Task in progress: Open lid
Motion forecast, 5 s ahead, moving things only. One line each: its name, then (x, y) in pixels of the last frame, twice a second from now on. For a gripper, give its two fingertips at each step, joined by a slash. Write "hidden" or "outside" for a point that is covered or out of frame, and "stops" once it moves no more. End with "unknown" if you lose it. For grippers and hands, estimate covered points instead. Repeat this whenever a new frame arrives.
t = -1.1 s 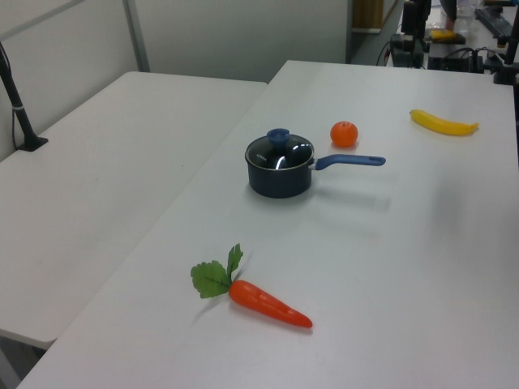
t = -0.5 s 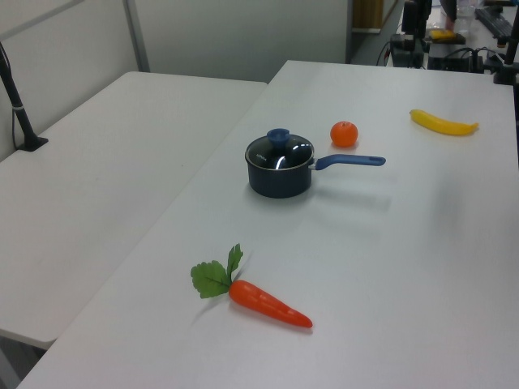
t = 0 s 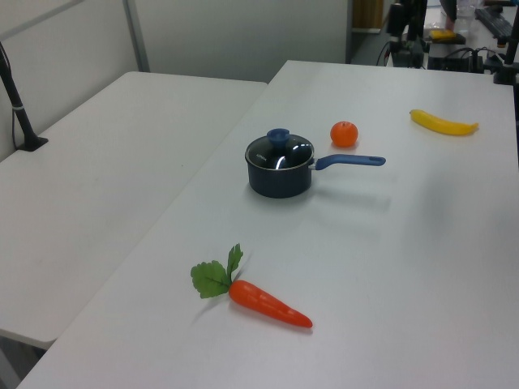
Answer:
glass pot lid with blue knob: (280, 151) (280, 151) (280, 151) (280, 151) (280, 151) (280, 151) (280, 151) (280, 151) (281, 150) (281, 138) (299, 118)
gripper: (410, 41)/(394, 52) (359, 66)/(331, 68) (327, 100)/(294, 97) (303, 117)/(272, 114) (295, 132)/(264, 130) (292, 133)/(262, 132) (292, 135)/(263, 134) (292, 139)/(265, 138) (289, 139)/(267, 138) (288, 128)/(267, 126) (306, 104)/(285, 103)

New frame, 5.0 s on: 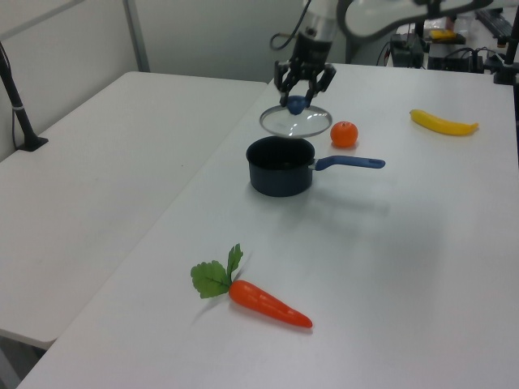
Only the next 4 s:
glass pot lid with blue knob: (296, 119) (355, 102) (396, 108) (391, 129) (390, 140) (390, 145) stops
gripper: (304, 106)/(283, 105) (357, 87)/(342, 91) (396, 94)/(390, 100) (389, 116)/(383, 123) (389, 129)/(382, 137) (388, 130)/(383, 138) (395, 135)/(389, 144) (395, 131)/(388, 142) (398, 96)/(385, 107)

